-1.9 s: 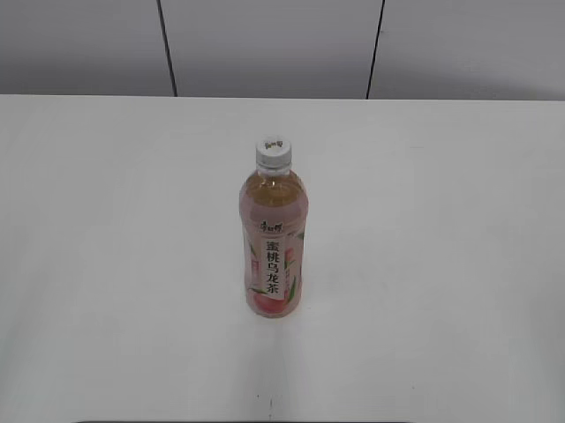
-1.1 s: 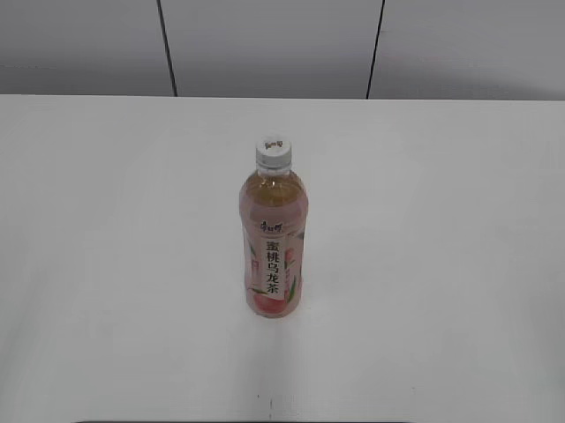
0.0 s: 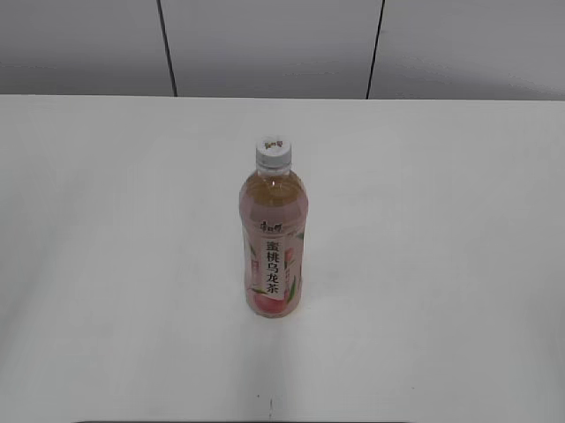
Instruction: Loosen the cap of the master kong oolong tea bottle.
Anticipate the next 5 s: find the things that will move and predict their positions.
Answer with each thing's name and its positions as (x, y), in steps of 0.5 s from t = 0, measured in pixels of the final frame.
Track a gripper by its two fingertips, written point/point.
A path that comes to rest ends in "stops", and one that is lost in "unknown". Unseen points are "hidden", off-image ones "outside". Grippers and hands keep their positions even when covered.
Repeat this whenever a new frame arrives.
left gripper: outside outside outside (76, 171)/(22, 166) (116, 206)/(68, 183) (166, 248)/(124, 199) (217, 247)/(176, 191) (267, 236)/(228, 177) (309, 240)/(271, 181) (322, 234)/(284, 178) (321, 227)/(287, 180)

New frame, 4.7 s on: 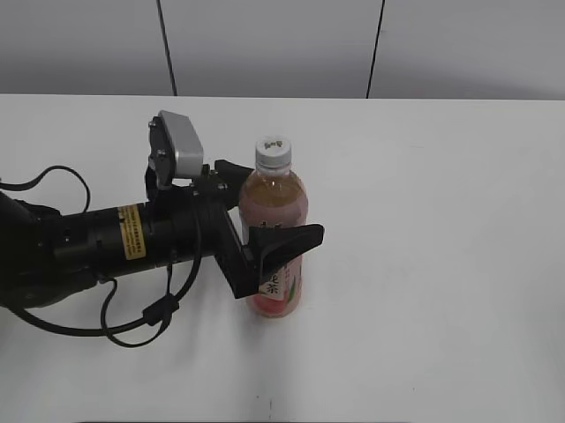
left gripper: (322, 234)/(284, 179) (321, 222)/(289, 181) stops
right gripper: outside outside outside outside outside outside outside (500, 87)/(492, 66) (414, 110)/(426, 93) (327, 133)/(360, 120) (241, 155)/(294, 146)

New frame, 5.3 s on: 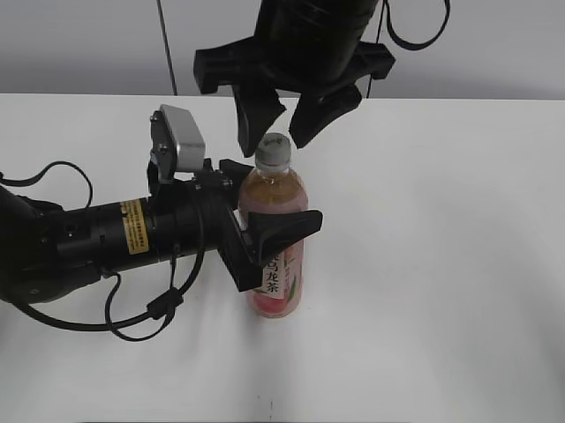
right gripper: (247, 154)/(298, 145) (255, 157)/(292, 147) (260, 160)/(286, 142) (271, 164)/(270, 142) (282, 167)/(254, 143) (286, 166)/(249, 144) (285, 163)/(251, 143) (260, 149)/(268, 125) (238, 132)/(281, 105) (233, 131)/(288, 107) (243, 156)/(297, 137)

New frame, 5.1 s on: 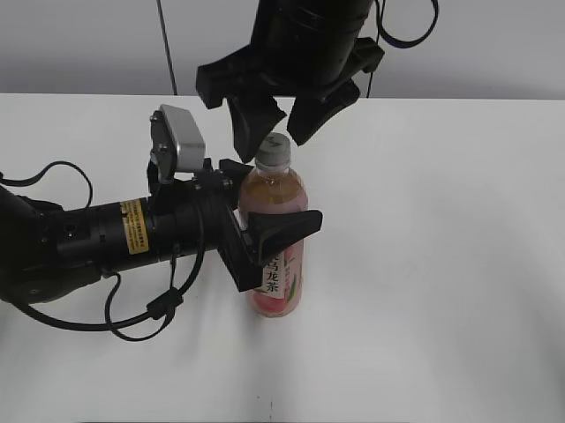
white bottle cap: (273, 149) (273, 149) (273, 149) (273, 149) (273, 149) (271, 146) (275, 137) (282, 128) (289, 118) (360, 116) (432, 114)
right gripper: (245, 160)/(298, 142) (252, 160)/(291, 141) (259, 160)/(284, 140) (269, 166)/(277, 138) (281, 167)/(252, 140) (289, 163)/(248, 148) (296, 153)/(254, 144) (303, 142)/(261, 137) (310, 131)/(267, 130) (376, 120)/(344, 126) (443, 109)/(421, 122)

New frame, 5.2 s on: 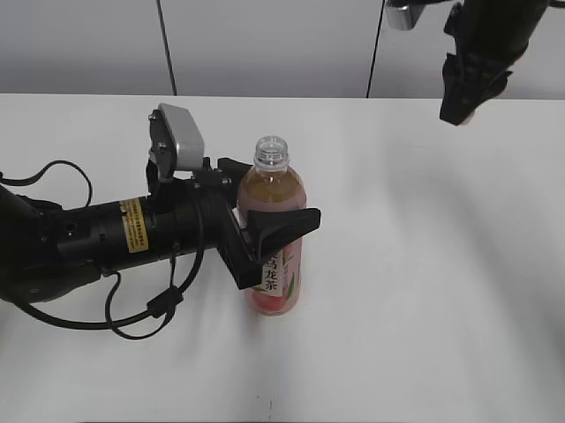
white bottle cap: (461, 113) (471, 200) (478, 274) (463, 280) stops
left gripper: (320, 218)/(288, 180) (320, 218)/(288, 180) (320, 218)/(288, 180) (320, 218)/(288, 180) (320, 218)/(288, 180) (320, 218)/(288, 180) (320, 218)/(288, 180) (322, 217)/(287, 173) (324, 216)/(286, 165) (327, 194)/(286, 139) (329, 149)/(286, 95)
right gripper: (470, 104)/(452, 121) (480, 192)/(460, 208) (488, 265)/(467, 281) (487, 254)/(461, 276) (520, 241)/(496, 259) outside outside outside outside outside outside

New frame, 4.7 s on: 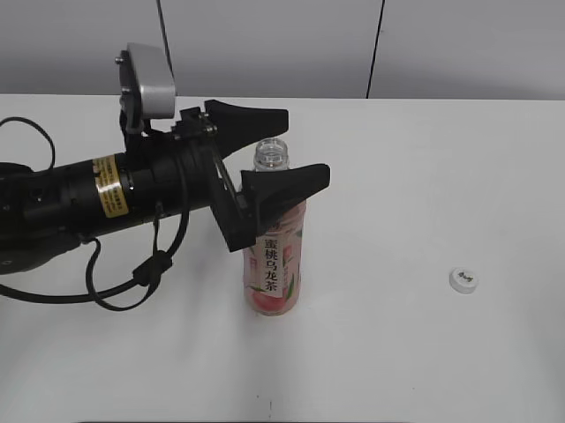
left gripper: (328, 175)/(287, 121) (329, 128)/(284, 75) (315, 88)/(266, 39) (287, 71)/(244, 8) outside outside outside outside outside outside outside

